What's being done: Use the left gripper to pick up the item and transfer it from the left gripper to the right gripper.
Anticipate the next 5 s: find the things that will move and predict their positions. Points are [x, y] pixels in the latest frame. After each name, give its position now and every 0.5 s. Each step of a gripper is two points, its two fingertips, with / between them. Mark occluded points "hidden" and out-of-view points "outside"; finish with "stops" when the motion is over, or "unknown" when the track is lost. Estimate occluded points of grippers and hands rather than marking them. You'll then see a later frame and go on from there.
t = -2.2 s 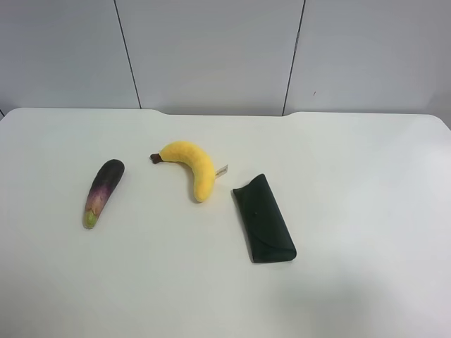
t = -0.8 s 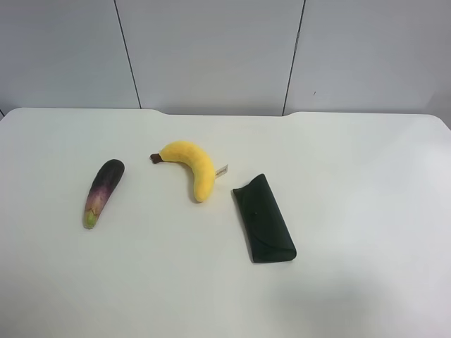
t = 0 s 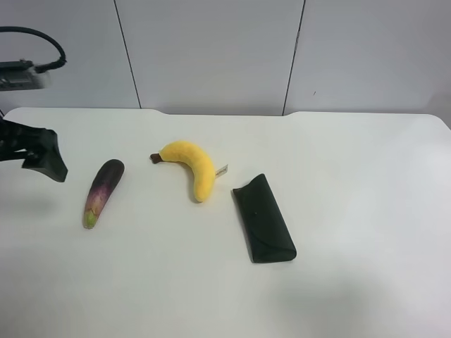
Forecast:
purple eggplant: [103, 192] [103, 192] [103, 192] [103, 192] [103, 190] [101, 180] [97, 173] [114, 185] [159, 177] [190, 170] [211, 179]
left gripper: [63, 182]/[0, 180] [113, 192]/[56, 193] [122, 210]/[69, 206] [119, 218]/[76, 213] [108, 217]/[83, 214] [98, 208]/[79, 204] [88, 206]/[69, 199] [98, 222]/[80, 211] [135, 219]/[117, 206] [159, 218]/[141, 201] [180, 227]/[161, 208]

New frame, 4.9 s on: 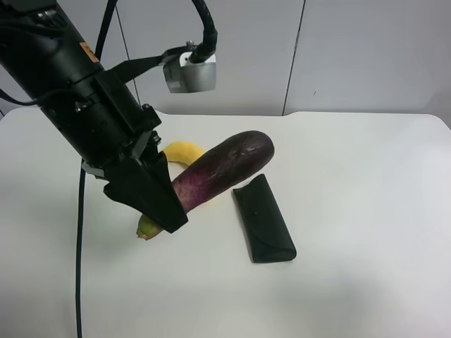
purple eggplant: [211, 179] [214, 180] [215, 180] [218, 180] [224, 177] [232, 170] [240, 164] [244, 160] [247, 158] stops
left gripper: [179, 227]/[161, 208] [183, 227]/[165, 207] [184, 227]/[166, 207] [183, 228]/[169, 206] [185, 224]/[178, 198] [191, 218]/[190, 188] [200, 214]/[202, 181] [206, 212]/[209, 178] [206, 212]/[211, 177] [208, 225]/[222, 159] [204, 234]/[222, 156]
right gripper: outside outside [403, 193]/[450, 153] [336, 194]/[372, 142] [288, 199]/[317, 137] [261, 201]/[289, 135] [243, 202]/[274, 135] [238, 198]/[266, 139] [240, 187]/[255, 147] [239, 183]/[254, 147] [239, 183]/[254, 147]

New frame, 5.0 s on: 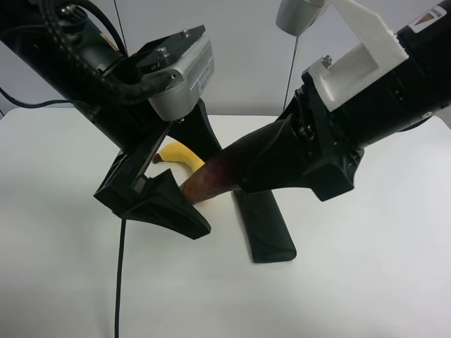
purple eggplant: [247, 157] [247, 157] [247, 157] [247, 157] [247, 157] [247, 157] [247, 157] [287, 142] [327, 126] [330, 132] [313, 146]
left gripper: [204, 234]/[222, 156] [147, 216]/[163, 136] [62, 192]/[54, 112] outside outside outside outside outside outside outside outside
right gripper: [239, 183]/[254, 147] [239, 183]/[254, 147] [239, 183]/[254, 147] [239, 183]/[254, 147] [239, 183]/[254, 147] [239, 183]/[254, 147] [239, 183]/[254, 147] [272, 161]/[281, 136] [304, 140]/[308, 124] [304, 146]/[308, 131] [290, 165]/[296, 144]

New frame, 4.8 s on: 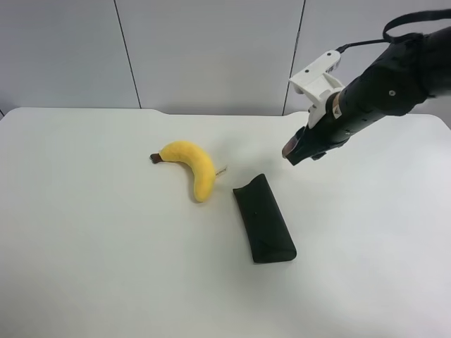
purple eggplant: [314, 144] [311, 152] [316, 153] [339, 162] [360, 153] [357, 159] [343, 171] [346, 171] [355, 164] [356, 162] [358, 160]
right gripper: [290, 162]/[296, 142] [291, 171]/[297, 150] [296, 170]/[302, 149] [295, 170]/[290, 154] [298, 165]/[293, 149] [320, 146]/[321, 124] [381, 130]/[396, 92] outside outside outside outside

